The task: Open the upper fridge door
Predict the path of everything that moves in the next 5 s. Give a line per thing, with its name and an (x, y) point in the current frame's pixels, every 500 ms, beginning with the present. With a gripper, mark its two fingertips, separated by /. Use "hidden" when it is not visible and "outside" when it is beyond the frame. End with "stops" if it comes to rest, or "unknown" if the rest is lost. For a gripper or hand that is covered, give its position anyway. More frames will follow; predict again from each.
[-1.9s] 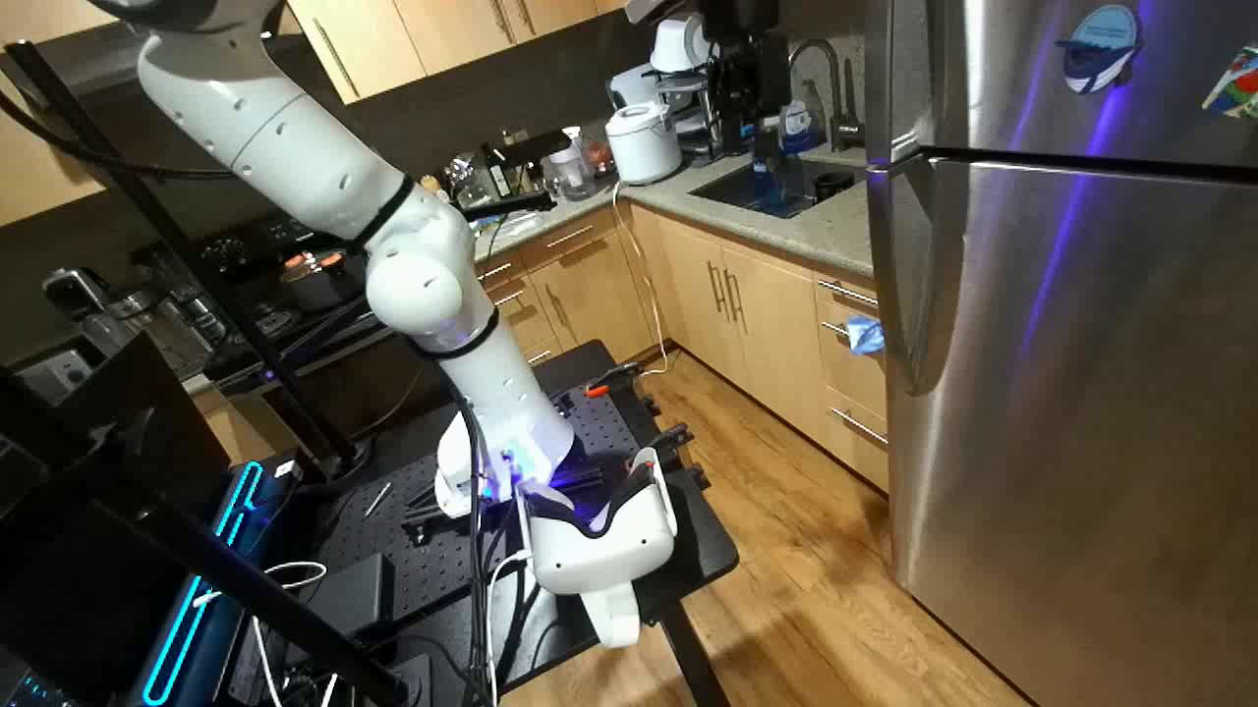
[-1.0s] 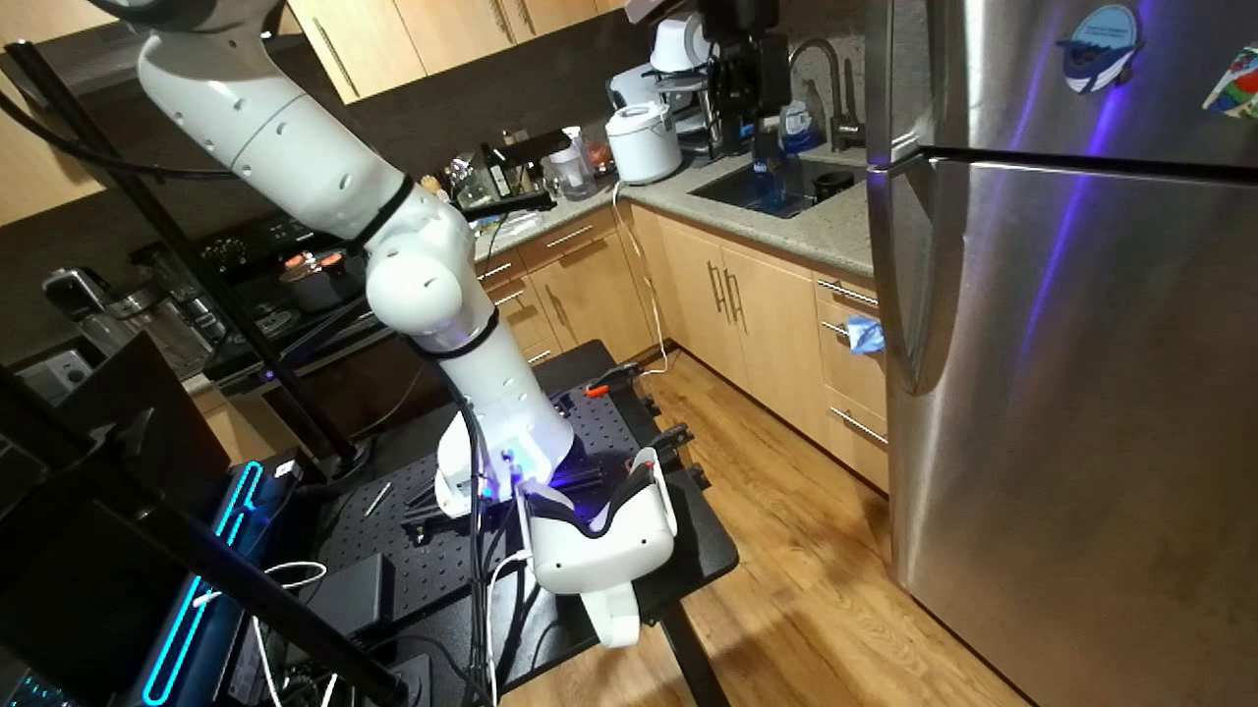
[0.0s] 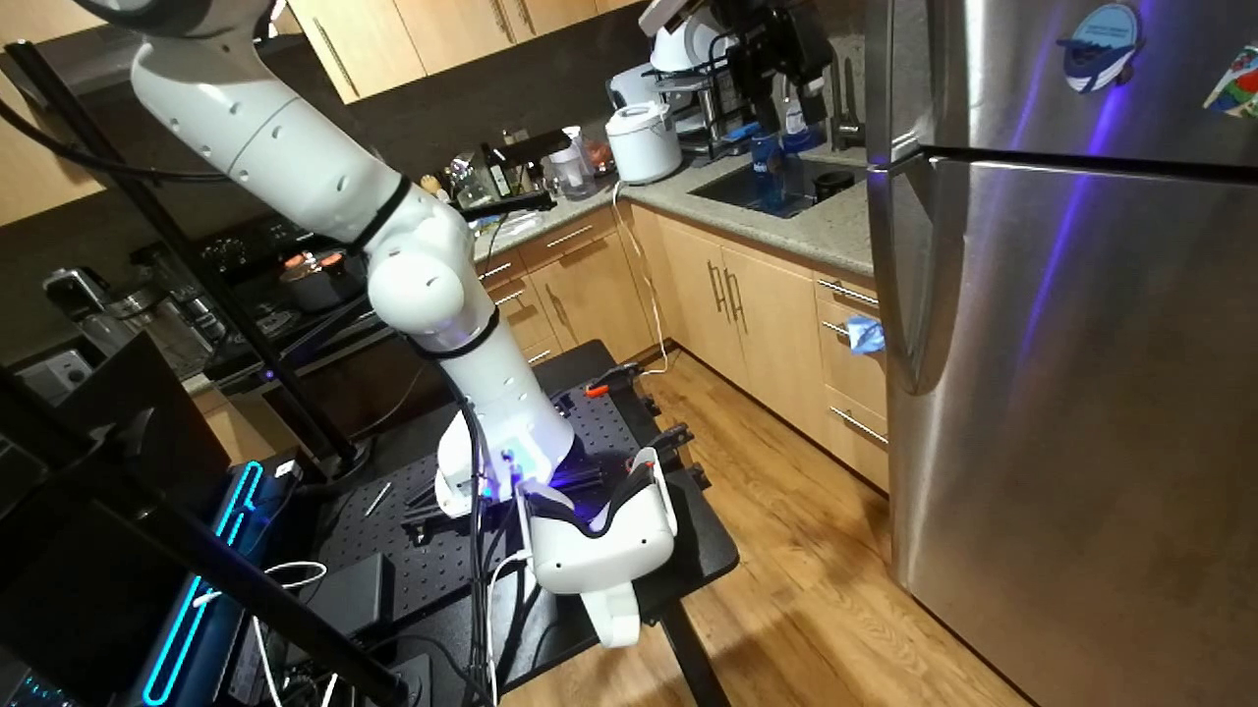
black robot gripper: (771, 130)/(816, 120) (767, 99)/(821, 76) (758, 80)/(805, 50) (755, 42)/(792, 10) outside outside outside outside outside outside outside

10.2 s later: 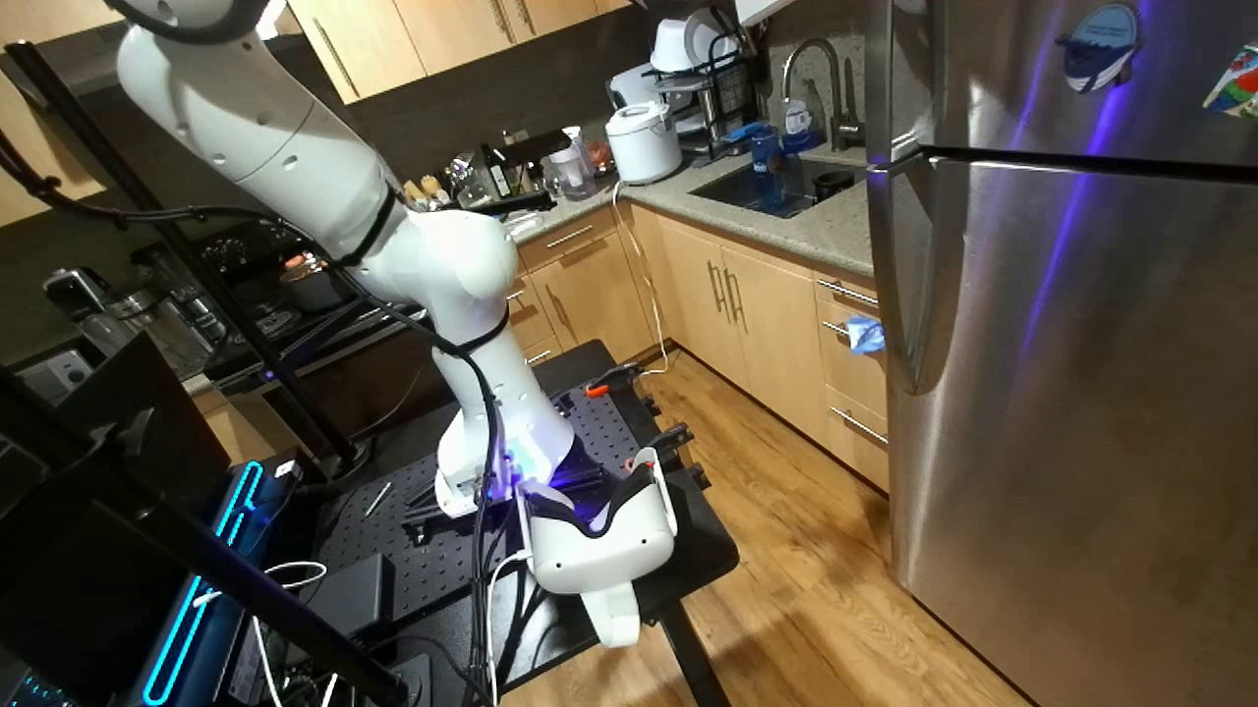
stainless steel upper fridge door: (1067, 79) (1067, 79) (1067, 79) (1067, 79) (1067, 79) (1064, 82) (1053, 88) (1045, 92) stops

